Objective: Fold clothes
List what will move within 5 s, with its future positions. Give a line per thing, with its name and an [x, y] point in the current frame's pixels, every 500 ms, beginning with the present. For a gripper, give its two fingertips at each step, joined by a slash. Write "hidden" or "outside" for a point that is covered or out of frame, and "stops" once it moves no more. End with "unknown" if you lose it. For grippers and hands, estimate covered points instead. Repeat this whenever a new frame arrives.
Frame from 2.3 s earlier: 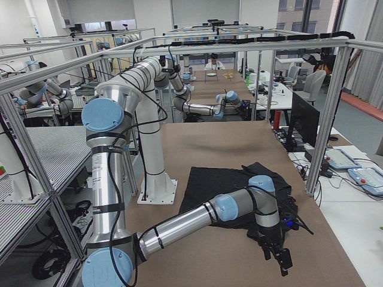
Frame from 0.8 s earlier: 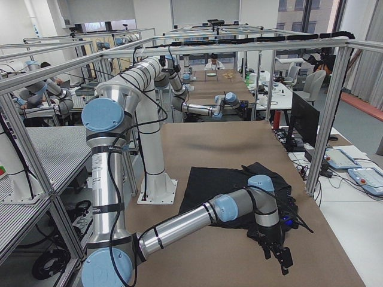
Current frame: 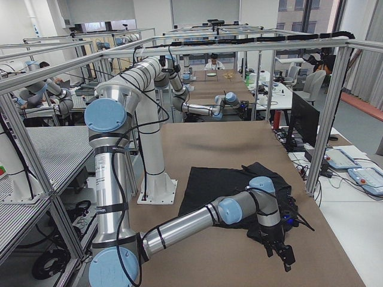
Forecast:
left gripper: [243, 124]/[247, 123] [247, 129]/[251, 129] [252, 133]/[256, 135] [255, 136]/[259, 138] [258, 137]/[262, 139] stops
right gripper: [270, 256]/[288, 271] [273, 252]/[287, 265] [275, 248]/[286, 259] [277, 246]/[284, 255] [276, 247]/[283, 255] [275, 249]/[281, 256] [275, 248]/[279, 253] [274, 243]/[278, 246] [274, 237]/[276, 239] [271, 217]/[273, 219] [267, 196]/[270, 197]

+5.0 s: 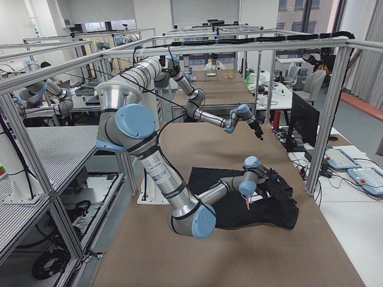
left gripper: [258, 138]/[262, 140] [257, 143]/[261, 145] [257, 148]/[260, 151] [256, 154]/[259, 156] [255, 158]/[258, 160] [254, 162]/[257, 164] [253, 165]/[256, 167] [256, 163]/[258, 164] [258, 160]/[260, 161] [261, 157]/[263, 158] [261, 164]/[262, 164]
right gripper: [267, 196]/[270, 197] [270, 197]/[273, 200] [273, 199]/[276, 203] [275, 201]/[278, 206] [275, 203]/[278, 208] [275, 204]/[278, 210] [275, 206]/[278, 212] [274, 207]/[278, 213] [274, 208]/[278, 214] stops

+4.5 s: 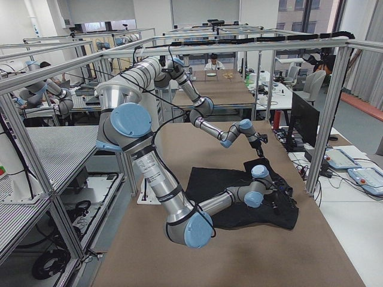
left gripper: [261, 157]/[263, 158] [261, 164]/[262, 164] [260, 169]/[262, 170] [254, 164]/[256, 165] [249, 159]/[251, 160] [243, 155]/[245, 157] [235, 155]/[237, 156] [227, 155]/[229, 156] [222, 155]/[223, 156] [219, 156]/[220, 157] [216, 156]/[216, 157]
right gripper: [274, 209]/[278, 215] [274, 210]/[278, 216] [273, 211]/[277, 217] [262, 210]/[266, 215] [251, 208]/[254, 213] [240, 207]/[242, 212] [225, 207]/[227, 213] [211, 208]/[213, 214] [201, 211]/[201, 216] [192, 214]/[192, 219] [183, 217]/[183, 223]

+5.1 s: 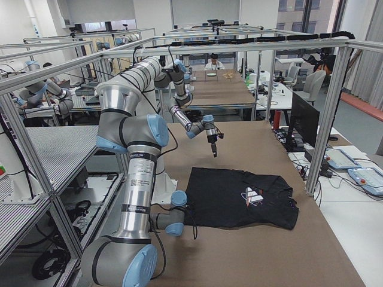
left gripper: [215, 156]/[215, 157] [215, 156]/[216, 157] [215, 156]/[216, 157] [215, 155]/[216, 157] [215, 155]/[216, 156] [209, 158]/[210, 159] [201, 161]/[202, 163] [198, 163]/[199, 164] [196, 164]/[197, 166] stops

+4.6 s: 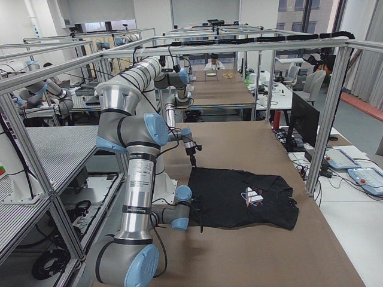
black T-shirt: [238, 200] [238, 199] [238, 199] [228, 195] [217, 192] [213, 191] [220, 192] [228, 193] [233, 194] [235, 194] [238, 194]
left gripper: [194, 166]/[195, 168] [194, 166]/[195, 167] [194, 165]/[195, 166] [190, 155]/[192, 155] [186, 142]/[187, 143] [186, 140]/[187, 141] [197, 141]/[199, 142] [212, 142]/[214, 143] [225, 145]/[226, 145] [234, 148]/[236, 147] [242, 149]/[244, 148]
right gripper: [183, 221]/[184, 222] [186, 218]/[187, 220] [188, 216]/[189, 217] [182, 203]/[183, 204] [174, 188]/[176, 189] [175, 186]/[177, 187] [192, 192]/[194, 193] [214, 199]/[216, 200] [229, 204]/[231, 204] [242, 209]/[244, 209] [257, 217]/[259, 218]

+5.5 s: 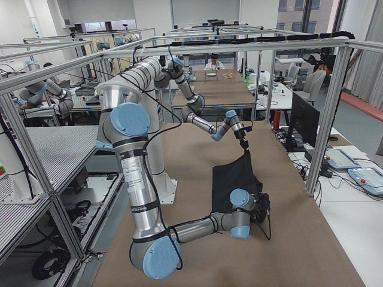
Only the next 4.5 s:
left gripper: [246, 150]/[248, 149] [247, 151]/[250, 150] [249, 153]/[252, 152] [250, 154]/[254, 153] [250, 154]/[255, 152] [251, 152]/[256, 150] [252, 150]/[257, 148] stops
right gripper: [260, 218]/[262, 219] [261, 217]/[263, 219] [261, 216]/[264, 219] [261, 214]/[265, 219] [257, 211]/[260, 216] [246, 211]/[249, 217] [231, 217]/[234, 223] [222, 220]/[224, 225] [217, 220]/[218, 224] [209, 213]/[210, 216]

